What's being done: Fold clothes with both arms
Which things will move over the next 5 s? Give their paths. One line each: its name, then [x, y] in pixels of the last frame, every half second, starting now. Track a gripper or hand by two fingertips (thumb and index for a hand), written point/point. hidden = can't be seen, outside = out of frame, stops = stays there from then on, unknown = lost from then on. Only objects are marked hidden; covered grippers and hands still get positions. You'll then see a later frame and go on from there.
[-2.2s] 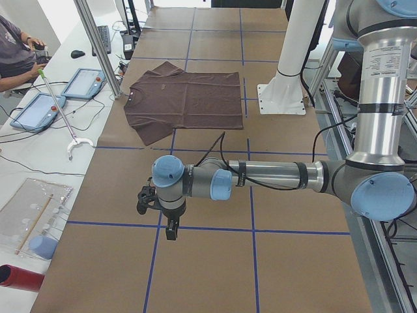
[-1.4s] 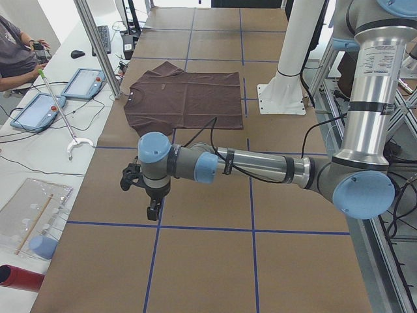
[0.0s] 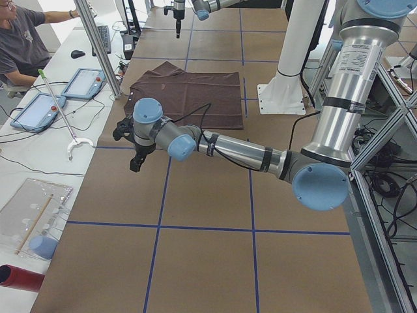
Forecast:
hand on the left: [38, 78]/[39, 82] outside outside outside outside [33, 81]/[31, 85] stops
hand on the right: [83, 14]/[88, 12] [98, 15]/[102, 12] [112, 15]/[116, 13] [126, 16]/[131, 13] [96, 31]/[101, 30] [65, 47]/[70, 46] outside outside outside outside outside
robot's right gripper: [179, 39]/[179, 34] [170, 56]/[172, 50] [166, 62]/[168, 55] [167, 64]/[169, 58] [168, 65]/[169, 60] [168, 65]/[169, 61] [168, 64]/[169, 62] [167, 63]/[167, 63] [163, 65]/[163, 65] [164, 77]/[164, 77] [166, 82]/[166, 81]

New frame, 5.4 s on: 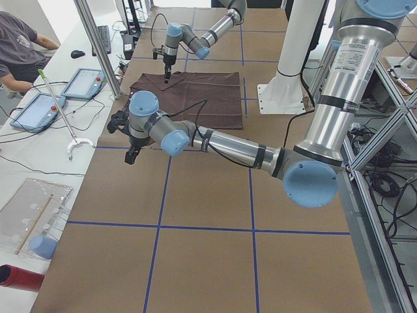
robot's left gripper: [132, 162]/[143, 145] [133, 153]/[140, 137] [144, 147]/[147, 132] [148, 146]/[150, 132] [148, 147]/[150, 134] [148, 148]/[150, 136] [148, 147]/[149, 136] [147, 143]/[148, 140] [147, 137]/[147, 137] [145, 112]/[145, 111] [156, 102]/[156, 101]
robot's right gripper: [166, 84]/[166, 79] [171, 73]/[173, 66] [180, 60]/[180, 53] [182, 57]/[182, 50] stops

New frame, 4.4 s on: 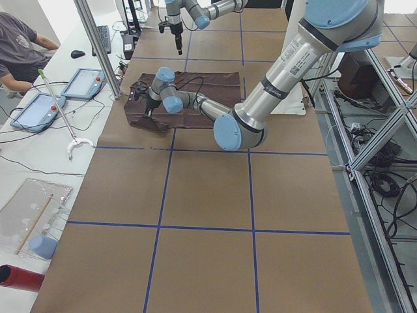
robot's left gripper: [145, 118]/[145, 117] [154, 101]/[154, 101] [159, 102]/[159, 101] [161, 100]/[161, 91] [174, 106]/[175, 93] [182, 105]/[184, 91] [183, 101]/[185, 88] stops
robot's right gripper: [181, 55]/[181, 49] [181, 55]/[181, 49] [181, 55]/[182, 49] [185, 54]/[185, 48] [204, 64]/[205, 58] [222, 74]/[224, 69] [233, 75]/[235, 68] [237, 76]/[238, 70] [238, 77]/[239, 71] [237, 76]/[238, 72] [237, 75]/[237, 75]

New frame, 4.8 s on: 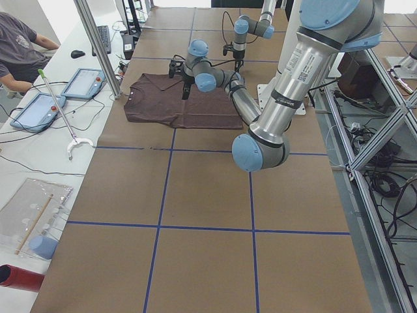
brown T-shirt: [184, 100] [184, 100] [184, 100] [184, 100] [184, 100] [184, 100] [184, 100] [185, 101] [186, 101] [188, 102] [195, 101]
robot's left gripper: [184, 99]/[186, 85] [184, 99]/[186, 85] [198, 108]/[197, 93] [232, 117]/[227, 105] [244, 125]/[238, 115] [243, 130]/[237, 120] [243, 131]/[237, 122] [243, 132]/[238, 124] [242, 131]/[238, 126] [240, 127]/[240, 127] [244, 118]/[244, 118]
robot's right gripper: [237, 76]/[237, 74] [237, 74]/[237, 74] [236, 73]/[236, 73] [235, 71]/[235, 71] [235, 70]/[235, 70] [235, 70]/[235, 70] [234, 70]/[234, 70] [234, 70]/[234, 70] [234, 70]/[234, 70] [234, 70]/[234, 70] [236, 66]/[236, 65]

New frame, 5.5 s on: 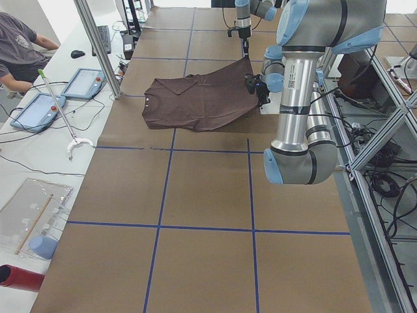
brown T-shirt: [202, 100] [200, 101] [196, 102] [188, 104] [182, 104] stops
robot's left gripper: [259, 107]/[259, 106] [260, 99]/[260, 99] [232, 99]/[232, 99] [192, 104]/[192, 103] [170, 119]/[170, 119] [164, 122]/[164, 122] [163, 121]/[163, 121] [162, 117]/[162, 117] [159, 119]/[159, 111] [159, 118]/[159, 105] [160, 115]/[160, 102]
robot's right gripper: [247, 59]/[247, 59] [247, 55]/[247, 55] [219, 53]/[219, 53] [192, 55]/[192, 55] [171, 60]/[171, 60] [162, 63]/[162, 63] [160, 63]/[160, 63] [162, 65]/[162, 65] [162, 67]/[165, 65] [174, 69]/[178, 65] [194, 76]/[198, 70]

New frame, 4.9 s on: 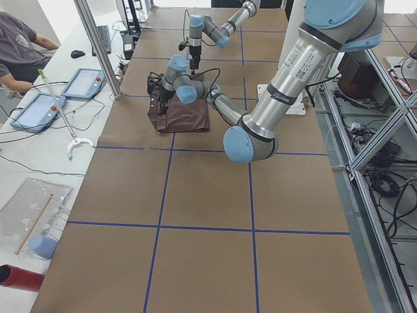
brown T-shirt: [179, 105] [179, 105] [179, 105] [179, 105] [189, 99] [203, 91] [218, 83] [222, 81] stops
robot's left gripper: [160, 115]/[160, 102] [160, 114]/[160, 101] [160, 114]/[160, 101] [160, 115]/[160, 102] [161, 115]/[161, 102] [161, 113]/[161, 100] [165, 110]/[165, 97] [199, 109]/[195, 96] [227, 111]/[221, 101] [230, 110]/[225, 103] [228, 108]/[226, 106]
robot's right gripper: [193, 75]/[197, 70] [199, 77]/[202, 72] [197, 76]/[199, 72] [198, 78]/[200, 74] [200, 76]/[200, 76] [223, 64]/[223, 64] [251, 57]/[251, 56] [244, 54]/[243, 51] [230, 48]/[230, 45] stops

